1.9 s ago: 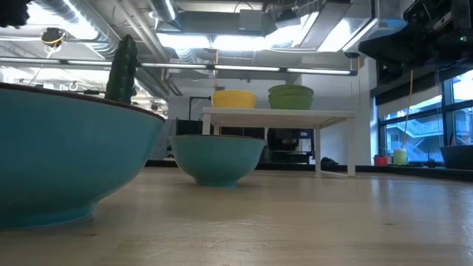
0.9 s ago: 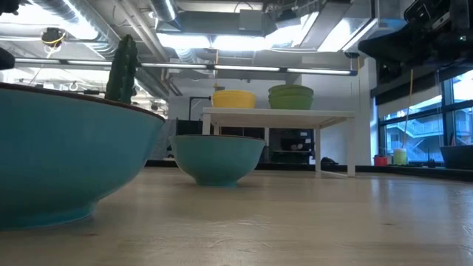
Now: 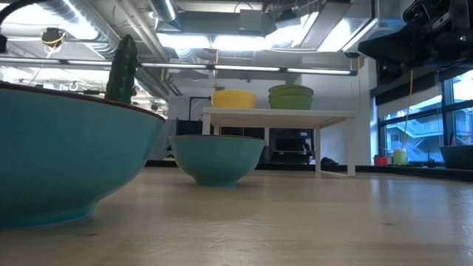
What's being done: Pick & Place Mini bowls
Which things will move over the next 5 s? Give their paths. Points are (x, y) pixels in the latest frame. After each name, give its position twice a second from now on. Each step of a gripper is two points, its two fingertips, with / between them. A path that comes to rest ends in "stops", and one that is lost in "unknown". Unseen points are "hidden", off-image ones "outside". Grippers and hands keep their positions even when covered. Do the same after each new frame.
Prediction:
teal bowl with brown rim: hidden hidden (74, 91) (213, 52) (275, 67) (275, 79) (274, 92) stops
robot's left gripper: outside outside (46, 106)/(44, 107) (209, 46)/(208, 46) (276, 74)/(276, 74) (270, 90)/(270, 91) (266, 98)/(265, 98) (265, 99)/(264, 99) (268, 95)/(263, 100) (269, 71)/(261, 78) outside
robot's right gripper: (358, 48)/(357, 49) (358, 48)/(357, 49) (356, 51)/(355, 51) (356, 51)/(355, 51) (356, 51)/(356, 52) (356, 51)/(356, 52) (356, 51)/(356, 51) (356, 51)/(356, 51) (357, 50)/(356, 51) (358, 49)/(357, 50) (359, 59)/(358, 59)

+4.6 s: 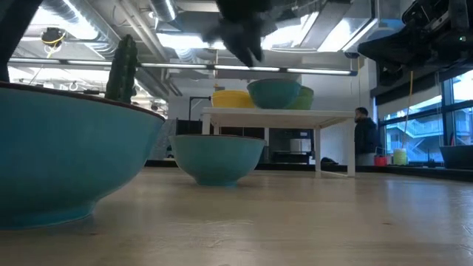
robot's left gripper: (261, 60)/(253, 67) outside outside (156, 30)/(156, 30) (153, 22)/(153, 22) (131, 7)/(131, 7) (130, 16)/(130, 16) (128, 7)/(128, 7) (125, 1)/(125, 1) stops
robot's right gripper: (358, 50)/(357, 51) (359, 58)/(358, 59) (362, 50)/(362, 51) (362, 47)/(361, 48) (348, 50)/(348, 51) (348, 51)/(347, 52) (344, 48)/(343, 49) (295, 31)/(294, 33) (205, 84)/(205, 84) (216, 79)/(216, 81) (224, 91)/(221, 93)

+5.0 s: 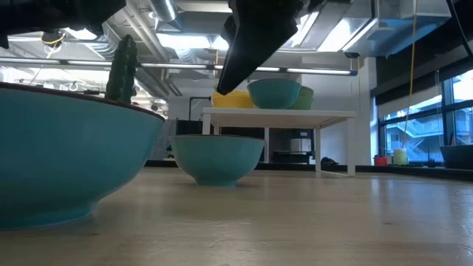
teal bowl with brown rim: (217, 159) (217, 159) (217, 159) (217, 159) (219, 158) (220, 157) hidden hidden hidden hidden (372, 2)
robot's left gripper: (125, 1)/(125, 1) (126, 4)/(125, 4) (126, 9)/(126, 8) (126, 12)/(126, 11) stops
robot's right gripper: (224, 91)/(221, 93) (236, 97)/(225, 99) (234, 146)/(223, 136) (230, 155)/(223, 146) (228, 161)/(221, 153) (223, 156)/(223, 156) (232, 125)/(232, 125) outside outside outside outside

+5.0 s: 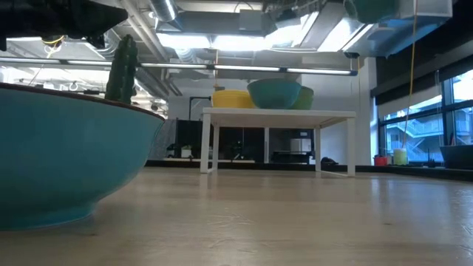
teal bowl with brown rim: (372, 2) (326, 11) (277, 46) (270, 62) (273, 68) (274, 75) (274, 82) stops
robot's left gripper: (127, 14)/(127, 14) (127, 16)/(127, 15) (128, 20)/(128, 20) (127, 28)/(127, 27) (127, 26)/(127, 26) (127, 25)/(127, 25) (127, 25)/(127, 25) (127, 25)/(127, 25) (127, 19)/(127, 18) (128, 24)/(128, 24) (128, 26)/(128, 26)
robot's right gripper: outside outside (265, 36)/(266, 36) (267, 61)/(267, 61) (271, 68)/(271, 68) (273, 74)/(273, 74) (273, 79)/(273, 80) (271, 67)/(271, 67) (274, 32)/(274, 34) outside outside

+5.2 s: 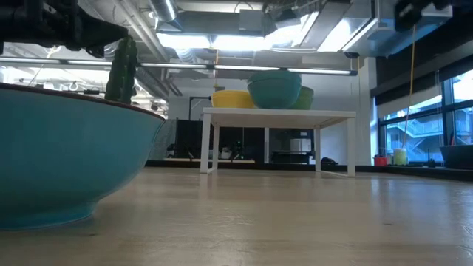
robot's left gripper: (127, 32)/(127, 32) (127, 31)/(127, 31) (128, 29)/(128, 29) (129, 38)/(129, 38) (137, 46)/(137, 46) (143, 55)/(143, 55) (154, 72)/(154, 72) (163, 45)/(163, 45) (162, 44)/(162, 44) (162, 48)/(162, 48) outside
robot's right gripper: outside (386, 15)/(386, 15) (384, 27)/(384, 28) (384, 35)/(383, 35) (382, 32)/(381, 33) (380, 39)/(379, 39) (380, 39)/(379, 39) (381, 32)/(380, 32) (382, 35)/(381, 36) (382, 26)/(381, 27) (382, 23)/(381, 23)

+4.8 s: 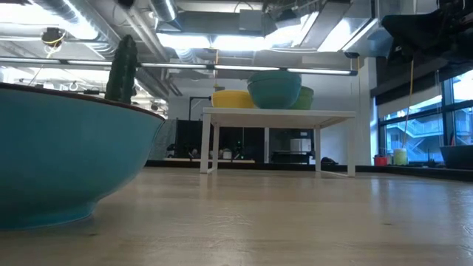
teal bowl with brown rim: (58, 151) (58, 151) (58, 151) (58, 151) (58, 151) (58, 151) (58, 151) (58, 151) (68, 122) (86, 73) (100, 34)
robot's left gripper: outside outside outside outside outside outside outside outside (5, 174)/outside outside outside

